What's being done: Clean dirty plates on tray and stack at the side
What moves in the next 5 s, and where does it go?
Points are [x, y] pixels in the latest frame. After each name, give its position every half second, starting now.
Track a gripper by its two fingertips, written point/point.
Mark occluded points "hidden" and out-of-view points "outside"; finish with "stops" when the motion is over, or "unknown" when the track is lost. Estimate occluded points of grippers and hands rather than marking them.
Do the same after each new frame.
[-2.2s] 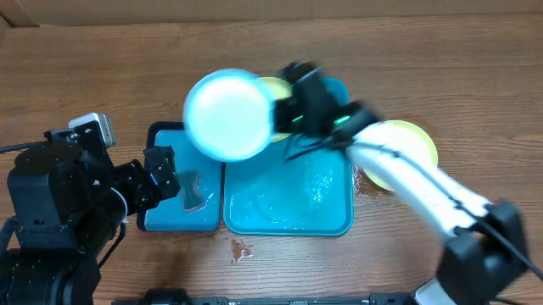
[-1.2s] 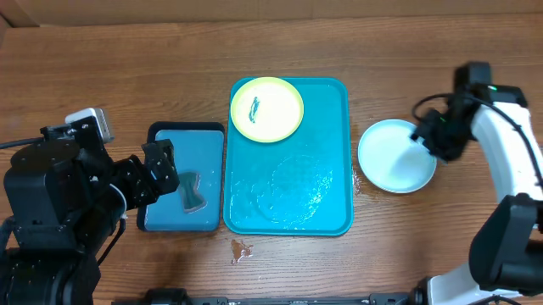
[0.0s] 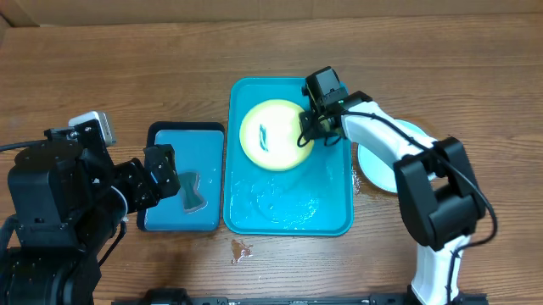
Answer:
yellow plate: [277, 135] [280, 157] [282, 171] stops
dark green sponge: [192, 191] [192, 191] [192, 191] [192, 191] [192, 190] [194, 188] [194, 182] [193, 179] [202, 182] [237, 143] [271, 160]
robot's left gripper: [118, 168]/[171, 150] [123, 174]/[176, 158] [142, 185]/[186, 169] [184, 195]/[207, 189] [195, 196]/[195, 196] [196, 179]/[196, 179] [197, 196]/[197, 196] [196, 181]/[196, 180] [193, 176]/[194, 175] [244, 138]/[244, 138] [274, 158]/[274, 158]
robot's right gripper: [314, 129]/[314, 129] [324, 162]/[324, 162] [320, 171]/[333, 171] [326, 154]/[346, 153] [329, 158]/[347, 158] [329, 158]/[347, 158] [330, 159]/[347, 159] [330, 159]/[347, 159] [331, 151]/[348, 151] [322, 166]/[331, 165] [319, 170]/[319, 170]

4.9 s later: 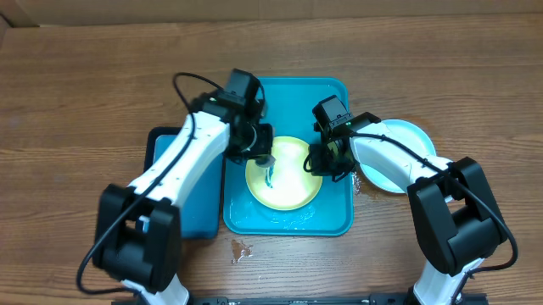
dark green sponge: [263, 156] [272, 171] [268, 170] [286, 160] [263, 166] [272, 174] [280, 186] [267, 184] [247, 172] stops
robot's left gripper: [266, 154]/[266, 154] [282, 176]/[282, 176] [252, 172]/[253, 172] [303, 162]/[303, 162] [260, 164]/[260, 164] [264, 174]/[264, 174] [289, 194]/[289, 194] [243, 191]/[243, 191] [248, 171]/[248, 171] [306, 169]/[307, 168] [286, 183]/[286, 183]

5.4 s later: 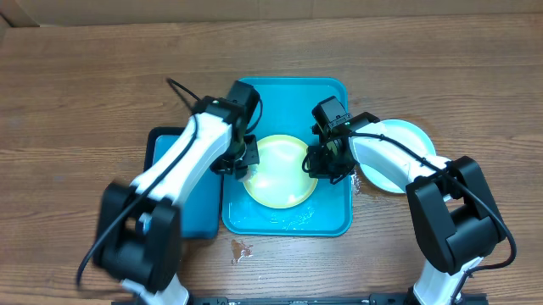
yellow plate: [279, 171] [279, 171] [269, 169] [218, 158] [182, 149] [175, 150] [172, 153] [177, 149] [228, 124] [332, 97] [395, 148]
dark green sponge: [243, 169] [209, 177] [196, 181] [196, 184] hidden hidden hidden hidden hidden [195, 178] [195, 178]
robot's left gripper: [238, 168]/[239, 168] [187, 164]/[187, 164] [174, 180]/[199, 173] [120, 147]/[175, 128] [82, 186]/[144, 166] [82, 190]/[143, 169] [82, 190]/[143, 169] [82, 190]/[143, 169] [80, 190]/[142, 169] [78, 190]/[140, 168] [78, 195]/[140, 173]
robot's right gripper: [317, 174]/[317, 174] [317, 174]/[317, 174] [320, 176]/[320, 176] [244, 139]/[244, 139] [226, 138]/[226, 138] [219, 153]/[219, 153] [220, 154]/[220, 154] [220, 154]/[220, 154] [260, 118]/[260, 118] [405, 117]/[405, 117] [417, 164]/[428, 175]

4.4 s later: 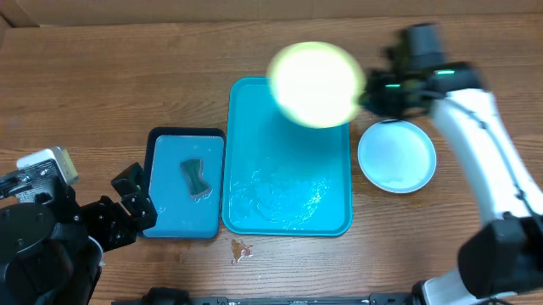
yellow plate: [316, 85] [394, 147] [398, 156] stops
robot's left gripper: [78, 190]/[140, 168] [77, 192]/[139, 170] [80, 198]/[142, 176] [145, 178]/[195, 165] [160, 175]/[206, 164] [174, 166]/[216, 157] [183, 151]/[222, 142] [183, 149]/[222, 141] [183, 149]/[222, 141] [183, 149]/[222, 141] [203, 137]/[248, 149]
robot's right gripper: [369, 104]/[369, 104] [421, 166]/[427, 173] [409, 136]/[427, 144] [357, 152]/[398, 150] [357, 152]/[398, 150] [364, 164]/[406, 159] [377, 167]/[420, 157] [385, 178]/[428, 168] [381, 176]/[422, 166] stops

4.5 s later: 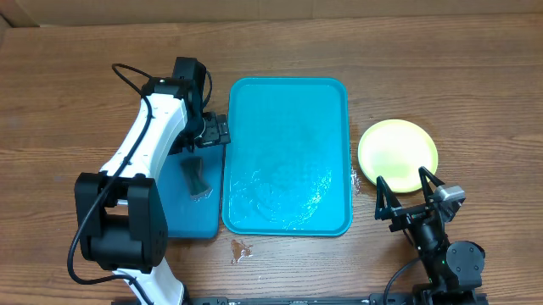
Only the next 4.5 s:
robot's left gripper: [183, 149]/[222, 141] [203, 137]/[248, 149] [145, 161]/[193, 158] [141, 185]/[185, 178] [160, 179]/[203, 179] stops

